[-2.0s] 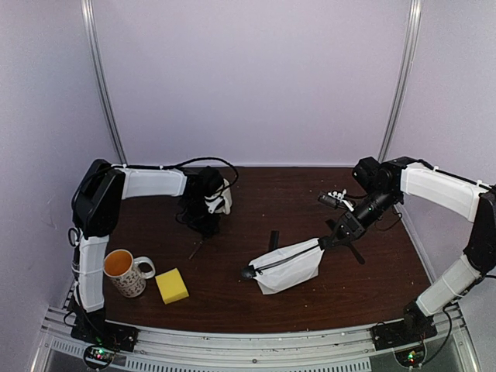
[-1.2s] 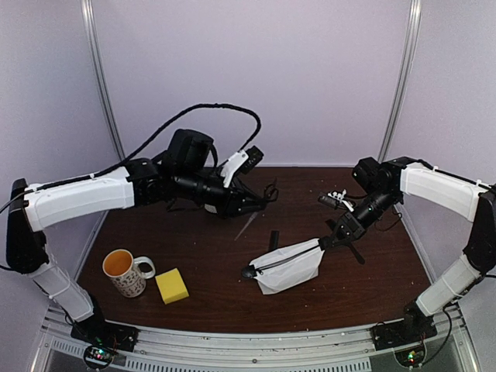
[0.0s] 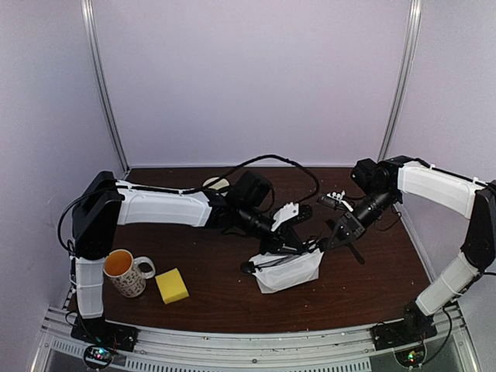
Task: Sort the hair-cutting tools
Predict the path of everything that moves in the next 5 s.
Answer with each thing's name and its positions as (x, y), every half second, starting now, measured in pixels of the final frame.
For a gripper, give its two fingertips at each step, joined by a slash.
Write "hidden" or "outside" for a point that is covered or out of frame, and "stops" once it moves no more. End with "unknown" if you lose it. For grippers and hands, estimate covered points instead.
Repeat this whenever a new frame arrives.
black-handled scissors: (295, 253) (284, 260) (286, 263) (286, 264) hidden hidden hidden hidden hidden hidden hidden
robot's left gripper: (302, 248)/(301, 252) (288, 260)/(288, 264) (295, 264)/(294, 269) (289, 254)/(290, 264) (296, 262)/(295, 278) (294, 257)/(297, 267) (267, 227)/(278, 244) (240, 257)/(252, 264) (245, 266)/(255, 270) (259, 266)/(266, 267) (255, 264)/(255, 265)

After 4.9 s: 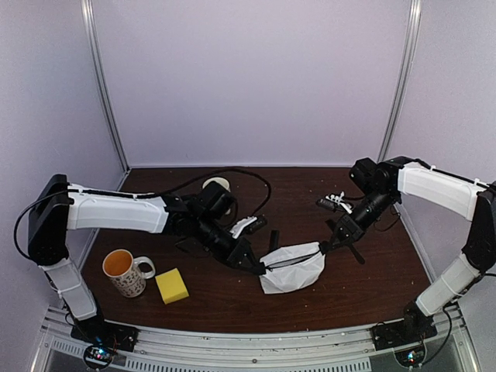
white zippered pouch: (292, 267) (258, 247) (237, 246) stops
black comb with handle: (344, 240) (344, 240) (344, 240) (344, 240) (344, 240) (344, 240) (344, 240) (342, 241) (339, 248) (336, 253) (332, 256)
robot's left gripper: (258, 270)/(258, 270) (222, 253)/(223, 253) (207, 264)/(207, 264) (200, 253)/(210, 257) (191, 226)/(202, 231) (196, 216)/(207, 221) (198, 214)/(210, 219) (198, 214)/(210, 219) (207, 212)/(218, 218) (220, 214)/(231, 220) (221, 229)/(227, 240)
robot's right gripper: (330, 247)/(330, 247) (297, 224)/(297, 224) (267, 214)/(267, 214) (268, 213)/(272, 212) (305, 224)/(310, 220) (349, 234)/(357, 227) (349, 248)/(356, 243) (350, 250)/(355, 246) (351, 254)/(351, 253) (342, 273)/(342, 272) (315, 290)/(315, 284)

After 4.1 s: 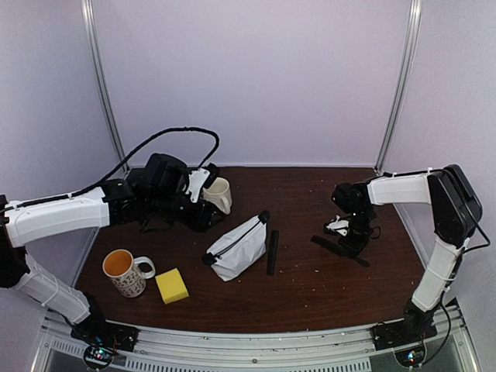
black comb with handle: (339, 250) (335, 253) (331, 257) (328, 260) (324, 263) (320, 266) (317, 269) (313, 272) (309, 275) (306, 278) (302, 282)
robot's left gripper: (214, 212)/(224, 218) (221, 214)/(231, 220) (226, 234)/(231, 248) (239, 249)/(243, 264) (242, 258)/(245, 272) (262, 273)/(262, 288) (266, 275)/(267, 291) (270, 281)/(270, 295) (266, 275)/(267, 289) (256, 275)/(257, 290) (249, 270)/(251, 285)
robot's right gripper: (351, 257)/(351, 256) (337, 277)/(337, 276) (315, 287)/(315, 276) (327, 296)/(328, 281) (328, 292)/(328, 288) (327, 290)/(327, 289) (332, 290)/(334, 276) (332, 287)/(333, 282) (331, 286)/(332, 282) (324, 283)/(325, 270) (304, 287)/(305, 272)

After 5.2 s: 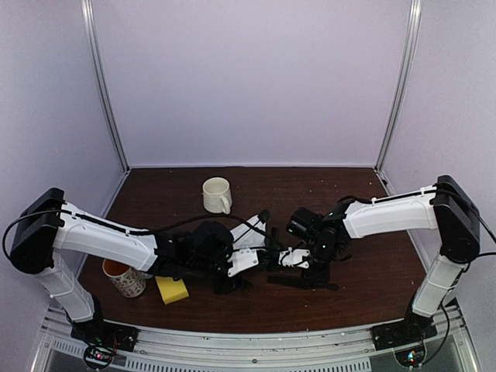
black comb with handle: (301, 283) (300, 285) (299, 286) (298, 288) (297, 290) (296, 291) (295, 293) (292, 291) (287, 287) stops
straight black comb: (274, 249) (275, 244) (276, 239) (276, 234) (277, 229) (278, 224) (279, 219) stops
robot's left gripper: (248, 270)/(251, 285) (248, 270)/(251, 285) (251, 272)/(254, 287) (254, 280)/(255, 295) (261, 282)/(261, 297) (279, 282)/(279, 296) (284, 287)/(284, 301) (281, 285)/(281, 293) (278, 285)/(278, 289) (263, 267)/(264, 281) (271, 267)/(271, 293)
robot's right gripper: (306, 288)/(307, 273) (309, 285)/(309, 281) (307, 286)/(307, 286) (313, 300)/(312, 289) (322, 261)/(328, 255) (322, 269)/(335, 266) (325, 284)/(343, 285) (310, 295)/(327, 299) (311, 281)/(324, 282) (318, 270)/(327, 265) (319, 271)/(324, 261)

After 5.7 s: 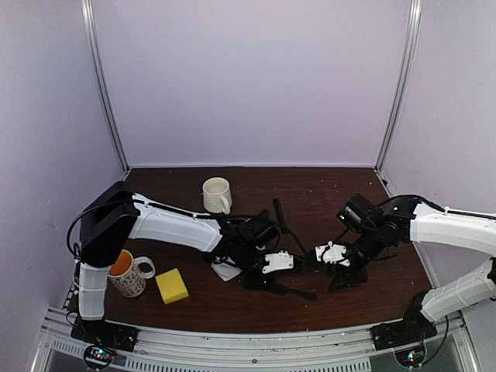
black comb with handle: (282, 290) (281, 292) (280, 294) (275, 294) (275, 294) (273, 296) (269, 299) (273, 303) (280, 305) stops
robot's left gripper: (273, 283)/(273, 291) (274, 287)/(274, 290) (275, 289)/(275, 289) (266, 269)/(269, 279) (249, 265)/(254, 275) (240, 257)/(247, 266) (228, 275)/(236, 284) (224, 292)/(231, 300) (225, 296)/(232, 305) (226, 298)/(233, 308) (229, 300)/(236, 310)
robot's right gripper: (329, 290)/(327, 275) (329, 296)/(326, 283) (338, 299)/(334, 282) (329, 301)/(325, 286) (313, 297)/(311, 284) (309, 291)/(308, 286) (302, 289)/(302, 288) (310, 296)/(309, 293) (313, 302)/(309, 287) (311, 300)/(309, 295) (310, 301)/(309, 297)

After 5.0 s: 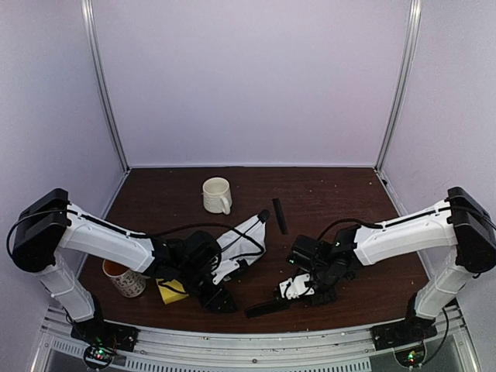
robot's left gripper: (229, 300)/(236, 310) (240, 299)/(247, 308) (226, 280)/(233, 291) (204, 262)/(221, 288) (191, 249)/(216, 275) (211, 264)/(222, 291) (215, 270)/(225, 297) (216, 270)/(226, 296) (220, 278)/(228, 305) (235, 301)/(236, 325) (232, 298)/(234, 321)
robot's right gripper: (310, 301)/(309, 297) (310, 301)/(308, 288) (317, 300)/(313, 284) (315, 298)/(313, 290) (315, 298)/(314, 292) (314, 295)/(314, 291) (316, 301)/(314, 288) (315, 298)/(314, 291) (314, 300)/(313, 295) (307, 302)/(306, 300) (306, 310)/(303, 299)

